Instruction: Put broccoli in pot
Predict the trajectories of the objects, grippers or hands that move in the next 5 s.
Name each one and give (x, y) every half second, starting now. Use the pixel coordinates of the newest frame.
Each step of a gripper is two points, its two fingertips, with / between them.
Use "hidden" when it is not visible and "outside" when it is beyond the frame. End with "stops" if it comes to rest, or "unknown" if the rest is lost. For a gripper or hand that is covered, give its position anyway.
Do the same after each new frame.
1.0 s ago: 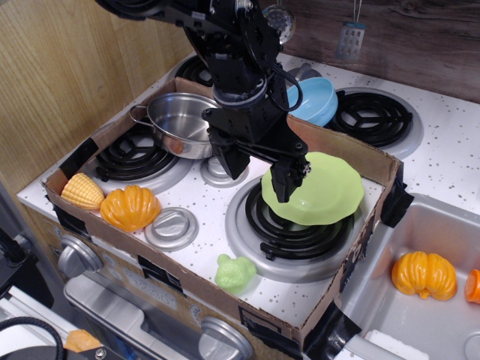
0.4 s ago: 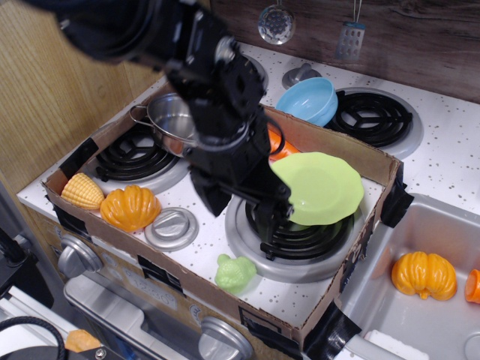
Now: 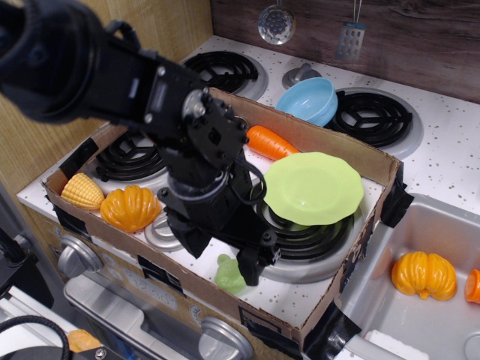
light green toy broccoli: (235, 273) (235, 273) (235, 273) (228, 275) (224, 277) (224, 235) (221, 164) (210, 110) (196, 78) (206, 101) (216, 124)
black robot gripper: (197, 257)/(252, 284) (198, 270)/(251, 298) (195, 265)/(246, 293) (200, 267)/(245, 291) (207, 274)/(245, 294) (210, 228)/(248, 249) (211, 160)/(241, 177) (200, 106)/(229, 124) (186, 73)/(215, 92) (194, 75)/(224, 97) (203, 77)/(233, 101)

